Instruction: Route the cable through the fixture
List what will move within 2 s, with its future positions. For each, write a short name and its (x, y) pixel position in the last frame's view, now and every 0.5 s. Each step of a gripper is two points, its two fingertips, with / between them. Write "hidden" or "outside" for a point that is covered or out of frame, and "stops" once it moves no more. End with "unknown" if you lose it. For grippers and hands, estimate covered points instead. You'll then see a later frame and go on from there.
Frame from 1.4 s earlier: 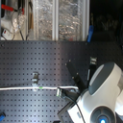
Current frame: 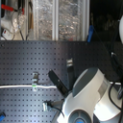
white cable: (59, 88) (59, 89) (58, 89) (56, 87) (54, 86)
robot's right gripper: (71, 92)/(71, 91) (72, 92)/(72, 91) (71, 91)/(72, 89) (69, 87)/(69, 86) (69, 85)/(69, 84)

